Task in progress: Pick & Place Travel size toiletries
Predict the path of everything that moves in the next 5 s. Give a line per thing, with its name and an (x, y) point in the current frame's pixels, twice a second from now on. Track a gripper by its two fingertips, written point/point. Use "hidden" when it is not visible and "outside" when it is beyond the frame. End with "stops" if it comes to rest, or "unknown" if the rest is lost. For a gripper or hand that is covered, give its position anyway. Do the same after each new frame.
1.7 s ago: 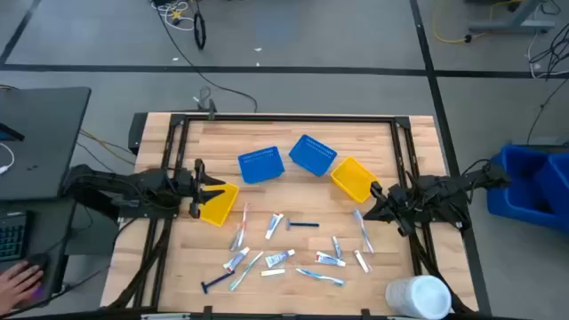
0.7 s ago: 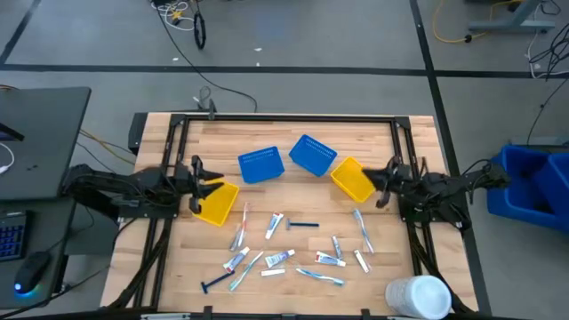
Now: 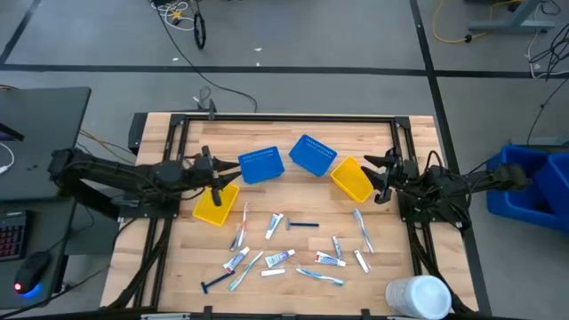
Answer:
robot's left gripper: (241, 165)/(243, 173) (255, 181)/(258, 188) (266, 214)/(268, 220) (252, 249)/(254, 257) (224, 277)/(227, 283) (216, 274)/(219, 281) (215, 275)/(217, 283) (218, 279)/(221, 286) (218, 281)/(220, 289) (222, 273)/(224, 280) (221, 272)/(224, 280)
robot's right gripper: (360, 167)/(363, 157) (342, 176)/(345, 164) (328, 192)/(329, 180) (318, 205)/(318, 195) stops

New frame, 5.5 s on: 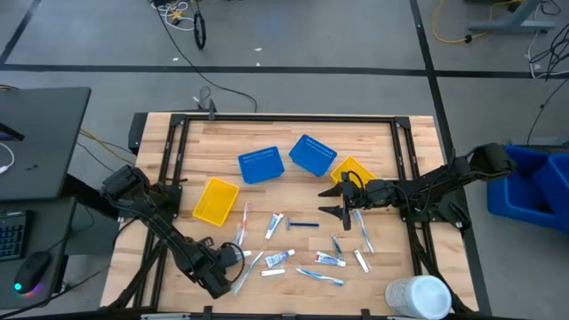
dark blue razor: hidden (220, 271) (225, 249) hidden hidden (218, 206) (218, 206) (218, 206) hidden (218, 206) (218, 206)
robot's left gripper: (221, 269)/(222, 270) (228, 259)/(228, 260) (226, 211)/(227, 212) (215, 191)/(216, 192) (216, 197)/(218, 198) (215, 203)/(217, 204) (218, 201)/(223, 205) (230, 201)/(234, 205) (249, 208)/(252, 213) (256, 230)/(257, 238) (259, 245)/(260, 258)
robot's right gripper: (318, 208)/(318, 196) (318, 208)/(318, 196) (318, 206)/(318, 194) (318, 206)/(318, 194) (318, 206)/(318, 194) (318, 206)/(319, 194) (319, 207)/(319, 194) (319, 211)/(319, 198) (319, 222)/(318, 209) stops

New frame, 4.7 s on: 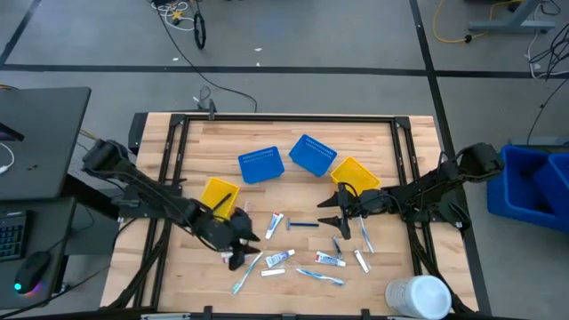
white and blue toothpaste tube: (236, 256) (236, 256) (236, 256) (236, 256) (235, 255) (242, 255) (258, 235) (265, 191) (262, 164) (258, 169) (258, 169)
robot's left gripper: (261, 242)/(261, 253) (257, 244)/(259, 256) (249, 245)/(251, 256) (246, 247)/(248, 258) (245, 249)/(247, 257) (252, 252)/(253, 256) (274, 223)/(276, 228) (277, 181)/(279, 185) (273, 159)/(274, 162) (266, 164)/(267, 168) (266, 161)/(268, 168)

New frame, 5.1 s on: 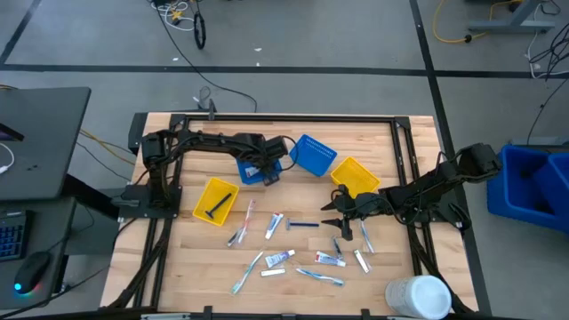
small grey-blue tube: (337, 247) (337, 247) (337, 247) (337, 247) (337, 247) (338, 246) (332, 241) (317, 188) (316, 172) (315, 156) (314, 158)
robot's left gripper: (267, 161)/(270, 167) (274, 163)/(276, 169) (281, 187)/(282, 193) (285, 194)/(286, 201) (285, 194)/(286, 201) (284, 194)/(285, 201) (266, 192)/(267, 199) (266, 188)/(268, 195) (268, 188)/(270, 195) (269, 188)/(271, 195) (272, 191)/(273, 198)
robot's right gripper: (322, 222)/(321, 210) (322, 221)/(322, 212) (324, 235)/(325, 226) (333, 238)/(338, 232) (335, 250)/(340, 244) (337, 248)/(340, 245) (329, 237)/(330, 236) (313, 185)/(314, 183) (319, 152)/(321, 151) (314, 158)/(315, 156) (311, 162)/(315, 154)

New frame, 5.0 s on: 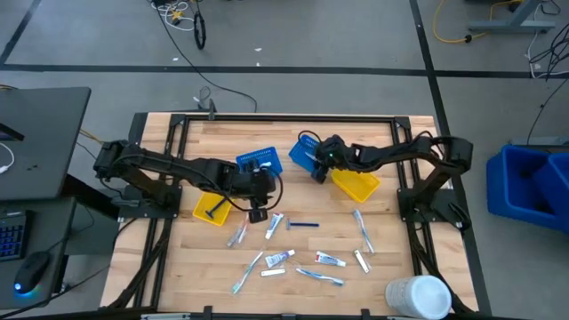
robot's left gripper: (272, 191)/(273, 198) (273, 198)/(274, 205) (274, 198)/(274, 206) (278, 206)/(278, 213) (276, 207)/(277, 213) (273, 212)/(273, 220) stops
robot's right gripper: (311, 162)/(315, 154) (307, 175)/(309, 166) (312, 221)/(311, 212) (318, 237)/(317, 224) (327, 253)/(324, 240) (330, 258)/(328, 247) (341, 250)/(339, 241) (360, 237)/(363, 229) (368, 232)/(374, 226) (367, 233)/(371, 228) (358, 234)/(366, 226)

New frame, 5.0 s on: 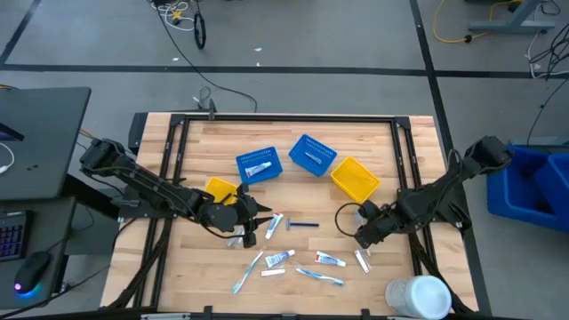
wrapped blue toothbrush: (363, 234) (368, 234) (366, 212) (360, 184) stops
robot's right gripper: (358, 234)/(366, 226) (365, 229)/(366, 227) (357, 229)/(357, 228) (362, 180)/(362, 179) (356, 183)/(357, 181) (357, 186)/(358, 182) (359, 189)/(363, 178) (352, 183)/(356, 174) (325, 199)/(326, 187) (311, 221)/(309, 209) (313, 238)/(309, 222)

